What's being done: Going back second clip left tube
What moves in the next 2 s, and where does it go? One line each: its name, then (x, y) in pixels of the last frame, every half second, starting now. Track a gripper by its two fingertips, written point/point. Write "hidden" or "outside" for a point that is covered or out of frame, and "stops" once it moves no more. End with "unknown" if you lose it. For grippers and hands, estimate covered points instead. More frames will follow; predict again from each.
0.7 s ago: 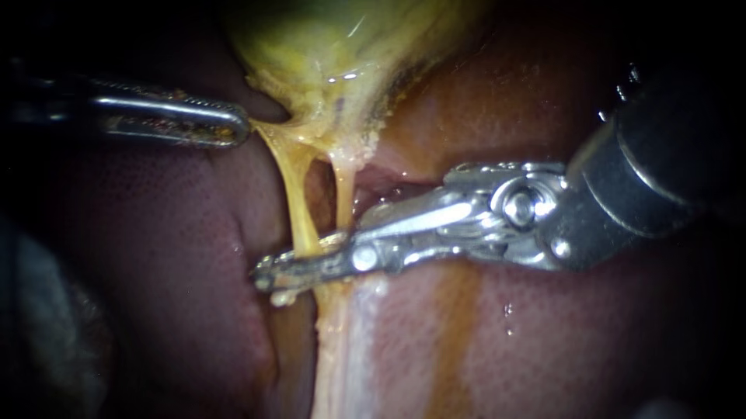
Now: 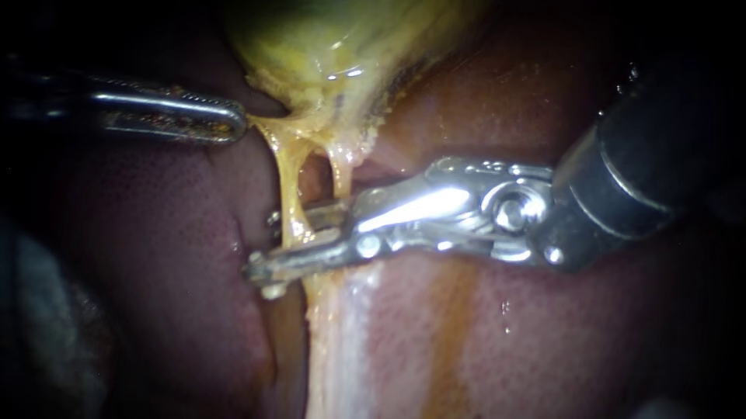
right gripper: (270, 219)/(248, 271) (316, 210)/(301, 276) (364, 201)/(356, 280) (416, 198)/(415, 283) (448, 201)/(448, 286)

